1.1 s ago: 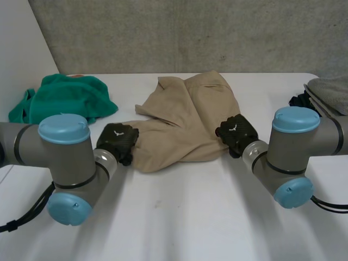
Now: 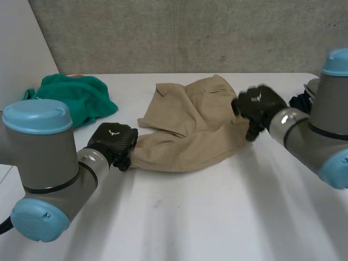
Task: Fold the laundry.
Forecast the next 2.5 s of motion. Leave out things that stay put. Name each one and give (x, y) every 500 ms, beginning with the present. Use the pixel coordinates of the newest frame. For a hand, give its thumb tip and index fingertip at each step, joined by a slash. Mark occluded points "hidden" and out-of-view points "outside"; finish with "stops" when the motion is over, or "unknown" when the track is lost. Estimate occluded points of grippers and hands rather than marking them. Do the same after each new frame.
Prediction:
khaki shorts: (190, 127) (195, 119) (199, 110) (202, 105) (201, 114) (200, 124)
left robot hand: (129, 163)/(132, 152) (125, 140)/(125, 130) (121, 118)/(119, 107) (119, 105)/(117, 94) (129, 130)/(129, 119) (140, 156)/(141, 145)
right robot hand: (250, 136)/(243, 120) (260, 118)/(254, 105) (270, 100)/(266, 90) (278, 91)/(275, 83) (274, 117)/(270, 111) (271, 144)/(265, 138)

